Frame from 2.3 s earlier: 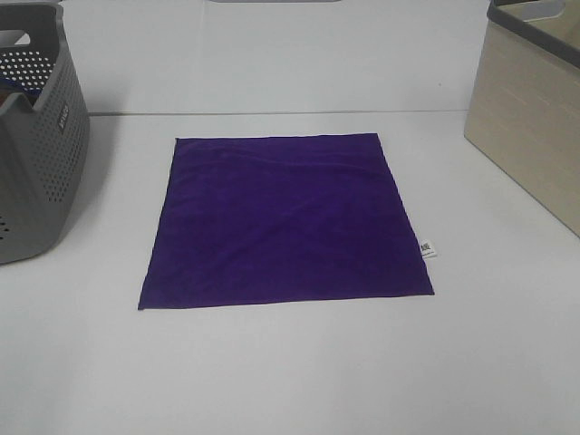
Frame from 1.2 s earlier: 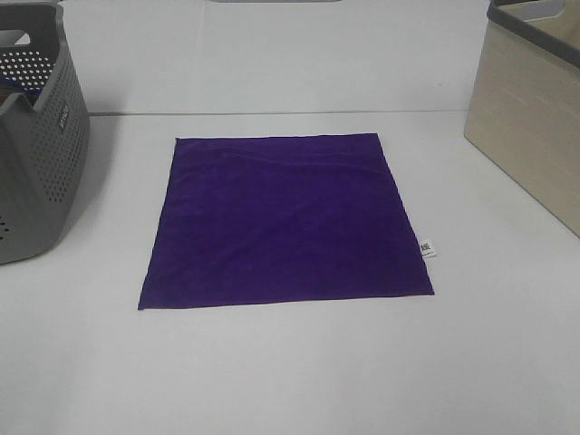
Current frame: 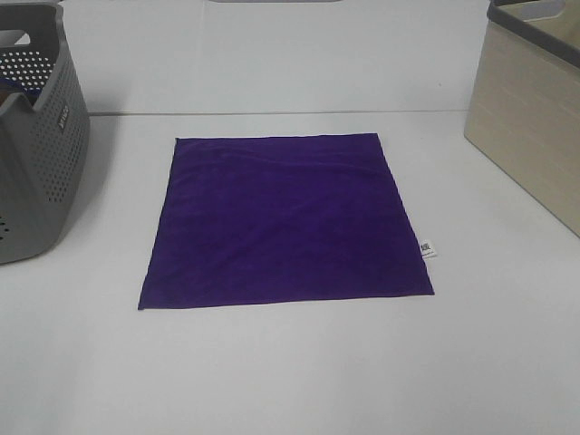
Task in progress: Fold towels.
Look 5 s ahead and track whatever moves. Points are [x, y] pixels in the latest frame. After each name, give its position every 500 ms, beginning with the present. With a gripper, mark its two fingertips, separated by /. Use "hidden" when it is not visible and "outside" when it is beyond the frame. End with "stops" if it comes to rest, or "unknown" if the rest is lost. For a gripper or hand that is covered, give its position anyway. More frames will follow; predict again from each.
purple towel: [283, 221] [283, 221] [283, 221] [283, 221] [283, 221] [283, 221] [283, 221] [283, 221] [283, 221] [289, 219] [287, 200]
left gripper: outside outside outside [61, 232]/[0, 239] [113, 249]/[44, 257] [172, 274]/[96, 284] [182, 283]/[109, 296] [184, 280]/[112, 293] [210, 270]/[141, 280] [239, 282]/[219, 284] [233, 239]/[225, 240]
right gripper: outside outside outside [490, 193]/[576, 201] [446, 228]/[518, 242] [397, 255]/[453, 274] [391, 245]/[443, 264] [393, 248]/[446, 267] [382, 254]/[431, 270] [372, 265]/[387, 267] [366, 215]/[372, 214]

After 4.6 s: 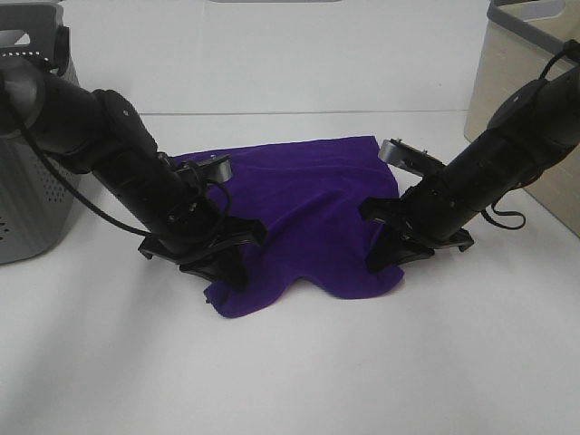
purple towel: [290, 218] [286, 195] [282, 172] [280, 167] [279, 173] [279, 175] [279, 175] [291, 174] [274, 179] [275, 180] [285, 179]
left gripper: [244, 285]/[236, 286] [230, 227]/[222, 228] [217, 169]/[209, 170] [212, 149]/[189, 148] [213, 155]/[163, 150] [203, 170]/[145, 171] [202, 178]/[148, 191] [227, 181]/[204, 186] [199, 183]/[190, 184] [237, 177]/[231, 178] [305, 170]/[298, 171]
right gripper: [371, 267]/[378, 266] [364, 202]/[371, 201] [358, 137]/[364, 136] [351, 121]/[371, 121] [343, 140]/[388, 140] [360, 130]/[420, 129] [381, 118]/[447, 114] [385, 126]/[451, 123] [387, 127]/[453, 125] [393, 102]/[462, 101] [400, 69]/[472, 69]

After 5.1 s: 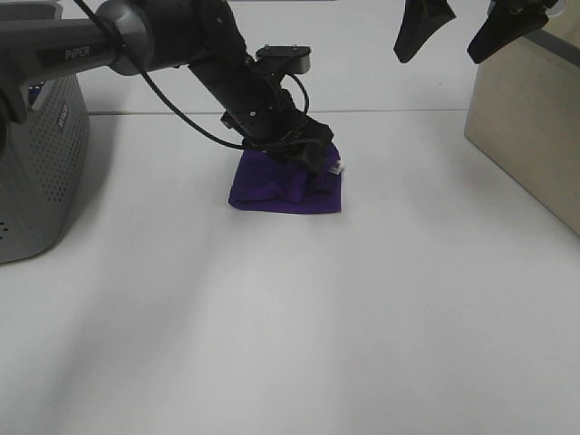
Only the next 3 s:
left gripper: [323, 168]/[316, 169] [378, 124]/[317, 128] outside outside outside outside outside

